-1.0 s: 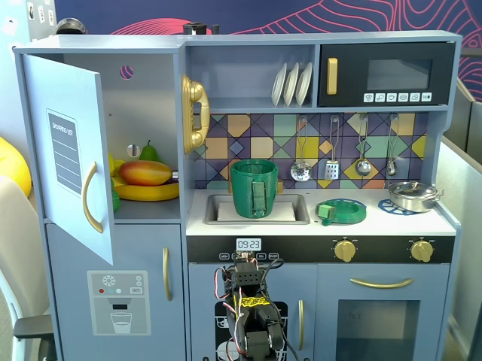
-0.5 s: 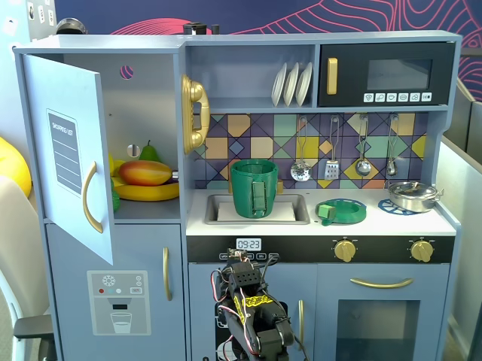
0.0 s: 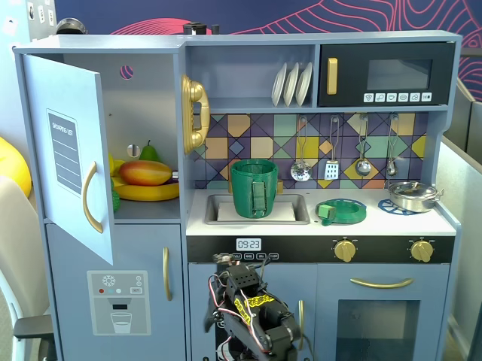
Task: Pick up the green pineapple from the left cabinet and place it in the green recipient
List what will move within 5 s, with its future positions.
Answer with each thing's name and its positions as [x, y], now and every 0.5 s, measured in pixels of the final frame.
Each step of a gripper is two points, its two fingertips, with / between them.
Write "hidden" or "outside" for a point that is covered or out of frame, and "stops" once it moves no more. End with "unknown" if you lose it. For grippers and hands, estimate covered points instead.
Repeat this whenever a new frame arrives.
green toy pineapple: [110, 197] [110, 197] [110, 197] [110, 197] [110, 197] [110, 197] [110, 197] [151, 157] [222, 135] [253, 132] hidden
gripper: [222, 325]/[223, 334] [159, 235]/[164, 257] [147, 194]/[153, 227] [134, 184]/[139, 218] [124, 180]/[130, 212] [110, 189]/[116, 219] [104, 186]/[106, 194] [143, 147]/[145, 154] [227, 124]/[228, 131] [260, 124]/[261, 131] [267, 132]/[270, 143]

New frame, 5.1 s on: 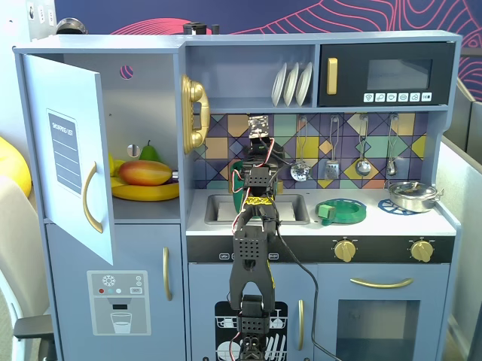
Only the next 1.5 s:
gripper: [268, 131]/[270, 149] [266, 131]/[266, 164] [254, 188]/[251, 226] [250, 286]/[246, 324]

